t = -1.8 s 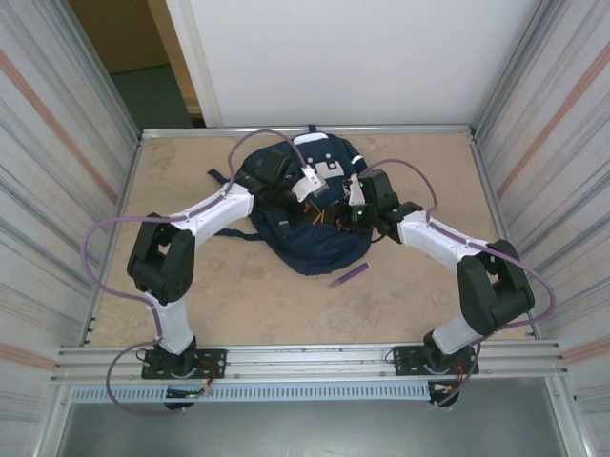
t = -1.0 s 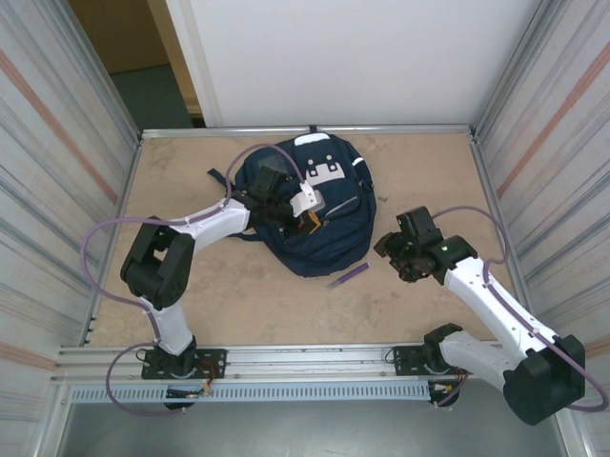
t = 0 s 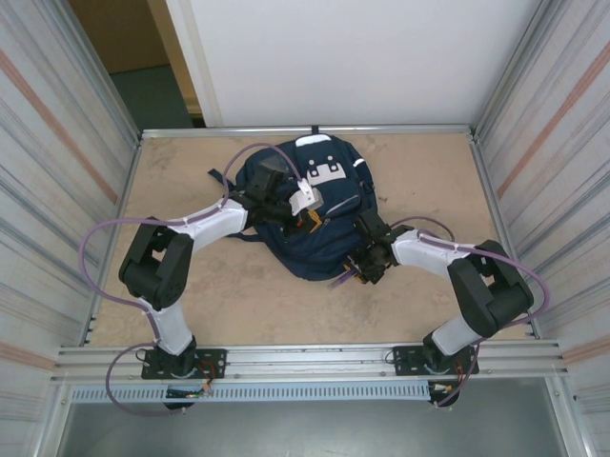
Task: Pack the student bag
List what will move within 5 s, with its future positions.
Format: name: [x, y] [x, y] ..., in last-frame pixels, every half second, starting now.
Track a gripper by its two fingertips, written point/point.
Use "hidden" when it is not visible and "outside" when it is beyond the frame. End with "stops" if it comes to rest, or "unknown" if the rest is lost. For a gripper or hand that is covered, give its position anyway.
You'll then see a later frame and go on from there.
purple pen: [349, 275] [355, 254] [360, 233] [366, 212] [363, 202] [360, 195] [361, 198] [362, 201] hidden hidden hidden
robot's right gripper: [350, 268]/[356, 275] [367, 272]/[371, 276] [383, 239]/[384, 242] [375, 205]/[376, 208] [375, 196]/[376, 198] [364, 191]/[367, 200] [385, 190]/[395, 204] [382, 185]/[386, 187] [363, 195]/[364, 196] [391, 188]/[393, 191] [369, 196]/[370, 197]

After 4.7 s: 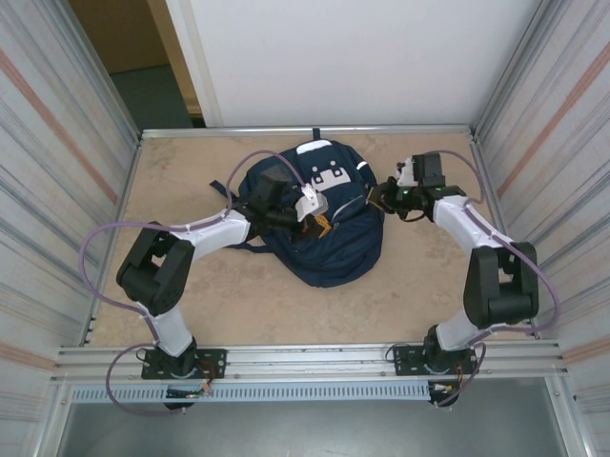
robot's left gripper: [331, 227]/[331, 227] [330, 226]/[330, 226] [333, 221]/[333, 221] [336, 219]/[336, 219] [335, 216]/[335, 216] [331, 224]/[331, 224] [306, 225]/[306, 226] [309, 227]/[304, 248] [314, 231]/[313, 235] [314, 234]/[314, 235] [277, 178]/[292, 211]
robot's right gripper: [370, 197]/[372, 198] [382, 191]/[385, 194] [340, 228]/[354, 226] [330, 230]/[347, 222] [354, 214]/[355, 213] [369, 219]/[370, 219] [369, 226]/[369, 226] [333, 239]/[333, 239] [327, 235]/[327, 235] [344, 219]/[344, 219] [377, 196]/[407, 196]

